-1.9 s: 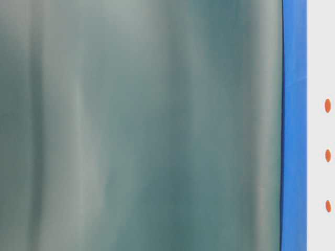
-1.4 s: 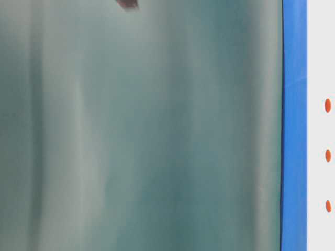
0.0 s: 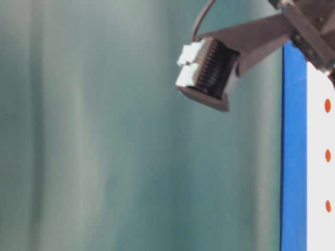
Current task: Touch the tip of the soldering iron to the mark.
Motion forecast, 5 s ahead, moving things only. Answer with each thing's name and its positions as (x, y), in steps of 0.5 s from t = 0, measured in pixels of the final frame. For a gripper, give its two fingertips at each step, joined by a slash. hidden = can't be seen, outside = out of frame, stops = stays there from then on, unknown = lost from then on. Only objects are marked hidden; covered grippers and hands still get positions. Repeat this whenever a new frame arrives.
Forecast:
red-handled soldering iron: hidden hidden hidden hidden (237, 139) (242, 135) (244, 128) (231, 126) (229, 123) (245, 105) (244, 104)
black robot gripper: outside outside outside outside (249, 116)/(244, 111) (253, 113)/(248, 109) (253, 110)/(248, 107) (238, 115)/(233, 112) (235, 114)/(231, 111) (249, 95)/(245, 94) (249, 94)/(244, 93)

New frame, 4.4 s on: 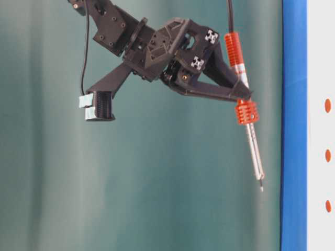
red-handled soldering iron: (245, 106) (244, 104) (243, 103) (244, 105) (285, 106) (299, 115) (301, 115) (303, 116) (305, 116) (305, 116) (280, 117)
black robot gripper: (250, 96)/(245, 95) (249, 94)/(245, 93) (248, 93)/(244, 92) (249, 95)/(245, 94) (289, 95)/(285, 95) (304, 104)/(300, 104) (307, 105)/(302, 104) (309, 105)/(304, 105) (311, 105)/(307, 105) (311, 105)/(307, 105) (286, 106)/(282, 106)

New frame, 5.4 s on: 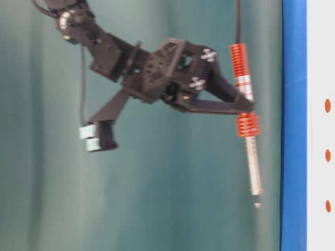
red-handled soldering iron: (247, 119) (236, 115) (236, 65) (233, 56) (235, 56) (254, 59) (295, 67) (308, 69) (307, 68) stops
black robot gripper: (253, 107)/(248, 107) (241, 104)/(237, 104) (240, 53)/(236, 54) (238, 44)/(233, 45) (240, 44)/(236, 45) (259, 47)/(255, 48) (300, 54)/(296, 56) (314, 56)/(309, 58) (312, 55)/(308, 57) stops

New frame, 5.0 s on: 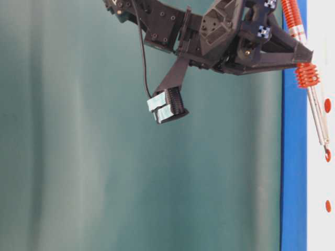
red-handled soldering iron: (305, 70) (243, 77) (221, 74) (219, 49) (217, 13) (226, 11) (267, 13) (294, 18) (304, 16) (306, 15) (308, 16)
black robot gripper: (311, 56)/(306, 58) (249, 65)/(244, 65) (226, 62)/(222, 63) (224, 38)/(220, 38) (220, 1)/(216, 2) (229, 1)/(225, 2) (270, 1)/(265, 3) (299, 5)/(294, 7) (308, 3)/(304, 5) (312, 2)/(307, 5) (313, 2)/(308, 5)

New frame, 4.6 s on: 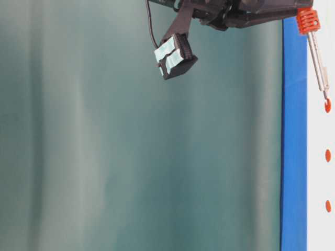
red-handled soldering iron: (307, 15) (308, 16) (308, 16) (251, 22) (215, 26) (217, 17) (227, 11) (254, 16) (266, 87) (297, 142) (323, 175)
black robot gripper: (312, 2)/(307, 5) (313, 3)/(308, 5) (313, 3)/(308, 5) (256, 8)/(251, 10) (220, 13)/(215, 14) (218, 14)/(213, 15) outside outside (282, 82)/(273, 84) (310, 121)/(302, 120) (334, 154)/(327, 152)

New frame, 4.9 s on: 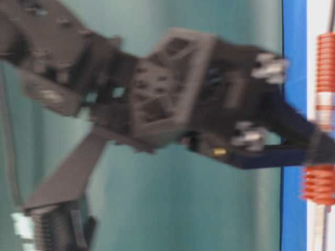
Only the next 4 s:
black robot gripper: (334, 154)/(327, 152) outside outside outside outside outside outside (246, 113)/(233, 112) (215, 79)/(200, 80)

